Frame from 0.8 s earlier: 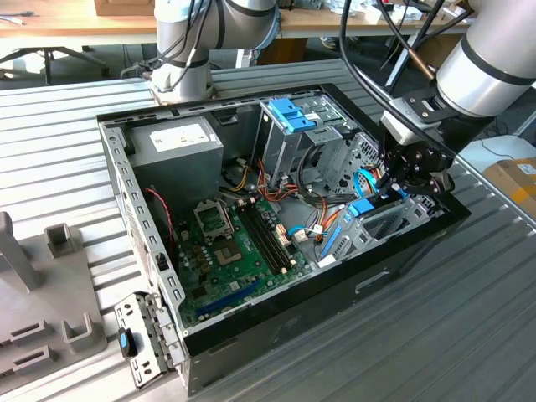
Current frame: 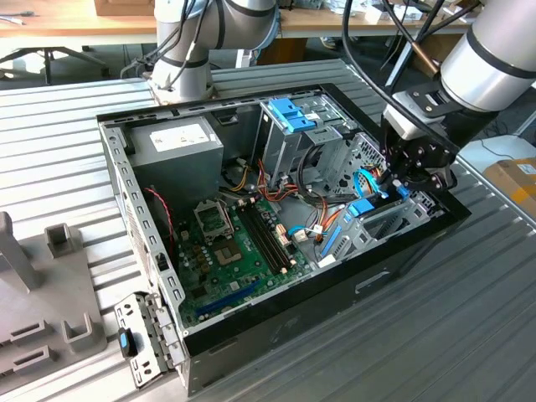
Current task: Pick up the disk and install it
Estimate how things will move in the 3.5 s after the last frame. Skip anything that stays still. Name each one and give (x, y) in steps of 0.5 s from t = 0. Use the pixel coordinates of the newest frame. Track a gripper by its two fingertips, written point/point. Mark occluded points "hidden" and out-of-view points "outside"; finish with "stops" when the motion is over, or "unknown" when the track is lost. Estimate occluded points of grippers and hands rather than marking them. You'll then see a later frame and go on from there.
gripper: (384, 181)/(387, 186) (383, 182)/(386, 186) (384, 179)/(387, 184) (388, 174)/(391, 179) (392, 168)/(395, 173) (392, 168)/(395, 173) (396, 161)/(399, 166) (401, 156)/(405, 161)

